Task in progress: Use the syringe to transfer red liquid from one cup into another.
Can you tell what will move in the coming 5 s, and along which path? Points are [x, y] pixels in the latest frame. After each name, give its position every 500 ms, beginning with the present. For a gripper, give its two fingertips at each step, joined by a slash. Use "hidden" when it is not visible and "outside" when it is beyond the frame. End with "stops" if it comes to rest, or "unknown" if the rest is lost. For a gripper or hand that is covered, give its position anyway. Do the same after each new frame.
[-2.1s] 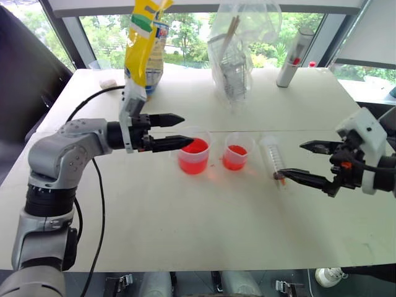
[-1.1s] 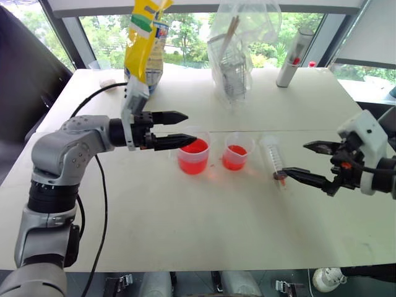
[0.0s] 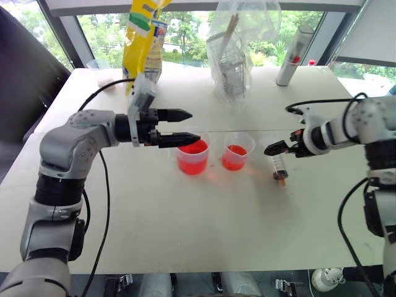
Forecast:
clear plastic syringe: [274, 156] [274, 157] [277, 140] [265, 66] [192, 73] [189, 118] [188, 123] [187, 122] [189, 116] stops
left gripper: [192, 115]/[201, 137] [186, 120]/[196, 143] [182, 112]/[193, 135] [175, 85]/[186, 107] [166, 75]/[176, 98] [167, 79]/[177, 101] [184, 80]/[192, 99] [191, 92]/[192, 96] [192, 84]/[194, 87] [192, 80]/[194, 84] [190, 76]/[193, 80]
right gripper: [289, 137]/[264, 153] [274, 141]/[256, 157] [279, 126]/[264, 140] [270, 57]/[249, 69] [198, 68]/[176, 73] [194, 113]/[176, 120] [193, 118]/[175, 126] [193, 119]/[175, 127] [194, 114]/[176, 122] [194, 115]/[177, 124] [194, 117]/[177, 126]

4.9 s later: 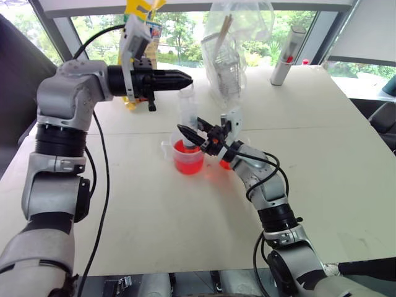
clear plastic syringe: [189, 115] [186, 120] [184, 119] [199, 84] [247, 73] [243, 97] [242, 109] [243, 110] [246, 115] stops
left gripper: [191, 78]/[193, 81] [186, 67]/[191, 77] [167, 63]/[180, 88] [148, 91]/[161, 114] [174, 100]/[184, 123] [212, 65]/[227, 87] [236, 61]/[249, 78] [247, 77]/[250, 80] [251, 87]/[253, 90] [253, 84]/[256, 88] [252, 87]/[254, 91]
right gripper: [194, 116]/[177, 125] [192, 121]/[176, 130] [191, 119]/[174, 129] [206, 87]/[185, 94] [255, 77]/[231, 84] [250, 100]/[229, 106] [248, 110]/[228, 117] [249, 111]/[229, 117] [252, 114]/[232, 121] [251, 109]/[230, 114] [251, 111]/[230, 117]

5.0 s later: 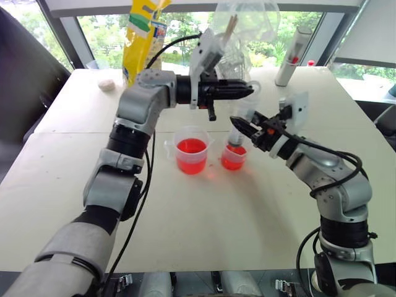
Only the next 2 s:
clear plastic syringe: [244, 114] [242, 107] [255, 123] [271, 142] [285, 157]
left gripper: [252, 87]/[254, 91] [222, 61]/[235, 83] [198, 72]/[211, 94] [185, 88]/[197, 111] [174, 103]/[186, 126]
right gripper: [251, 111]/[230, 117] [249, 103]/[226, 110] [261, 115]/[240, 124] [275, 128]/[257, 139] [288, 139]/[267, 156]

